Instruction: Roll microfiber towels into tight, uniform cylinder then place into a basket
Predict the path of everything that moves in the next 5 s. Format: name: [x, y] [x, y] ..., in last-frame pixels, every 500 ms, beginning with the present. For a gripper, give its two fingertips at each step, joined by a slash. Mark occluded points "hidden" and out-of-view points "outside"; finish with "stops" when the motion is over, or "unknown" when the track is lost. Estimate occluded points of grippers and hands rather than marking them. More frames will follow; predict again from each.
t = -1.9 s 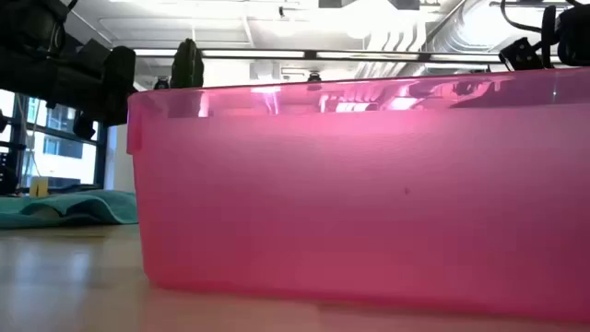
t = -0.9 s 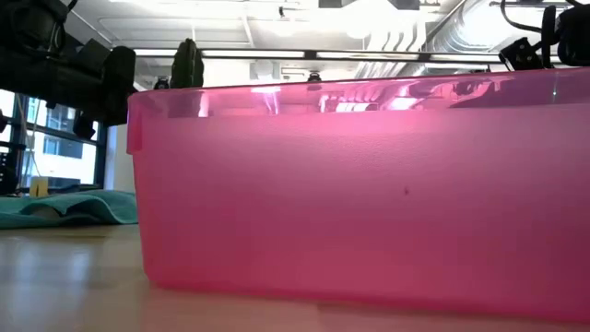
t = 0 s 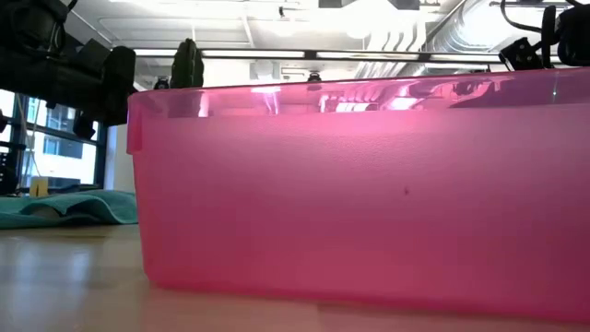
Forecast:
robot's left gripper: [159, 104]/[164, 99] [159, 104]/[164, 100] [159, 104]/[163, 100] [159, 103]/[164, 99] [167, 81]/[170, 74] [169, 21]/[168, 13] outside outside [280, 8]/outside [284, 21]/[286, 11] [281, 29]/[283, 19]
robot's right gripper: [444, 114]/[446, 115] [444, 114]/[446, 115] [444, 114]/[446, 115] [444, 114]/[446, 115] [444, 117]/[445, 112] [453, 49]/[448, 52] [471, 3]/[463, 14] [462, 16]/[459, 29] [439, 21]/[437, 36] [424, 100]/[426, 116] [505, 159]/[512, 177]

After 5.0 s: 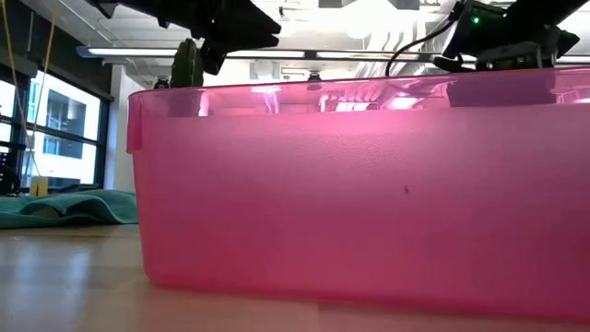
pink plastic basket: [371, 191] [371, 191] [371, 191] [371, 191] [371, 191] [371, 191] [375, 190] [381, 190] [387, 189] [320, 193] [279, 193]
teal microfiber towel: [72, 209] [72, 209] [72, 209] [53, 207] [46, 205] stops
robot's left gripper: [282, 28]/[284, 18] [230, 103]/[233, 97] [146, 200]/[151, 202] [38, 200]/[39, 203] [50, 169]/[51, 172] [182, 107]/[182, 99] [293, 68]/[295, 62] [308, 162]/[311, 160] [303, 172]/[304, 171] [235, 170]/[235, 170] [175, 159]/[175, 160]
robot's right gripper: [503, 157]/[509, 175] [487, 144]/[486, 166] [442, 120]/[436, 141] [443, 120]/[436, 141] [444, 122]/[437, 143] [438, 115]/[431, 137] [442, 111]/[433, 134] [451, 110]/[440, 133] [448, 115]/[438, 136] [454, 122]/[445, 142] [408, 138]/[412, 141]

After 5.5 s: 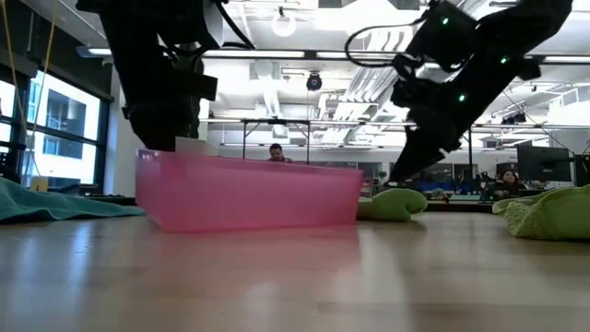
pink plastic basket: [245, 192] [243, 192] [253, 191] [297, 185] [302, 185] [310, 179] [312, 179] [317, 178] [322, 191] [332, 188] [332, 193]
green microfiber towel: [384, 206] [386, 208] [416, 212] [495, 216] [488, 217] [479, 217] [486, 223] stops
robot's left gripper: [172, 160]/[172, 160] [169, 160]/[170, 160] [171, 159]/[171, 159] [231, 144]/[231, 144] [233, 149]/[233, 149] [253, 139]/[253, 139] [253, 142]/[253, 142] [256, 143]/[257, 143] [259, 166]/[259, 167] [268, 162]/[269, 164] [270, 157]/[271, 163]
robot's right gripper: [389, 180]/[394, 179] [376, 203]/[382, 200] [419, 227]/[415, 231] [535, 175]/[494, 197] [467, 137]/[443, 150] [434, 196]/[426, 194] [448, 211]/[427, 213] [414, 160]/[395, 162] [377, 148]/[367, 140] [368, 159]/[364, 155] [373, 163]/[366, 161]

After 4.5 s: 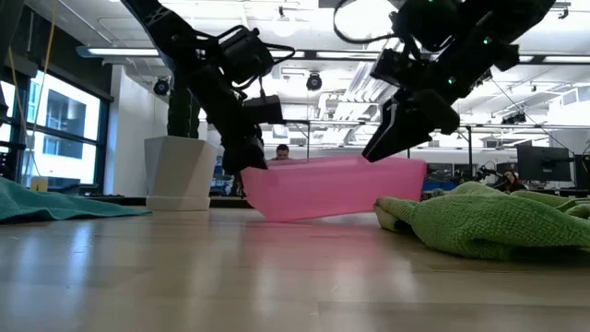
pink plastic basket: [332, 188] [332, 193] [332, 196] [337, 195] [350, 195] [360, 192] [364, 185] [367, 196] stops
robot's left gripper: [268, 162]/[269, 164] [270, 157]/[271, 163] [299, 110]/[303, 115] [233, 86]/[236, 87] [213, 58]/[217, 56] [213, 56]/[217, 55] [213, 56]/[217, 55] [214, 56]/[218, 55] [219, 60]/[222, 60] [220, 62]/[223, 63] [236, 55]/[240, 51]
robot's right gripper: [368, 159]/[364, 155] [373, 163]/[366, 161] [382, 173]/[374, 169] [399, 187]/[395, 185] [400, 189]/[400, 189] [407, 192]/[407, 192] [417, 199]/[414, 197] [420, 199]/[415, 196] [415, 145]/[413, 146] [478, 106]/[470, 118] [502, 168]/[489, 175]

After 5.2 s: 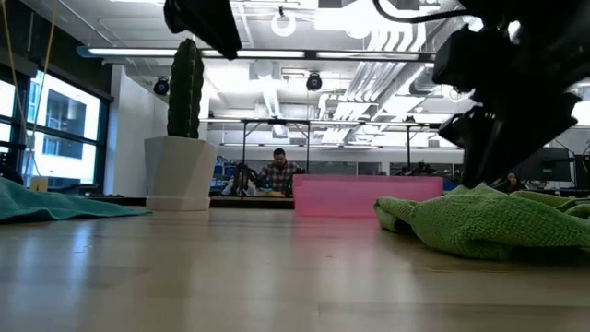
green microfiber towel: [489, 222] [489, 226] [377, 222] [376, 222] [374, 221] [375, 222] [376, 222] [361, 186] [345, 150] [297, 140] [294, 154]
robot's left gripper: [238, 43]/[242, 35] outside outside [250, 53]/[250, 42] [325, 147]/[322, 145] [354, 193]/[346, 193] [337, 205]/[329, 204] [331, 127]/[331, 126] outside outside outside
robot's right gripper: [476, 183]/[462, 187] [443, 224]/[433, 223] [354, 207]/[351, 208] [380, 191]/[369, 197] [572, 226]/[531, 229] outside outside outside [432, 86]/[427, 89] outside outside

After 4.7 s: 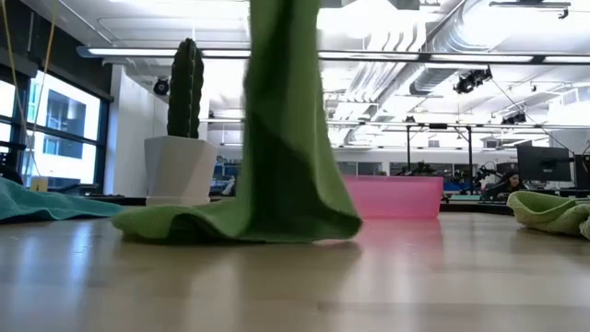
green microfiber towel: [272, 155] [309, 154] [319, 148] [323, 146] [323, 146] [314, 148] [315, 150] [318, 148] [306, 146] [306, 147] [312, 136]
robot's right gripper: outside outside/[344, 2] [359, 19]/[361, 28] outside outside [349, 31]/[352, 44] [380, 70]/[382, 80] [385, 70]/[381, 78] outside outside outside

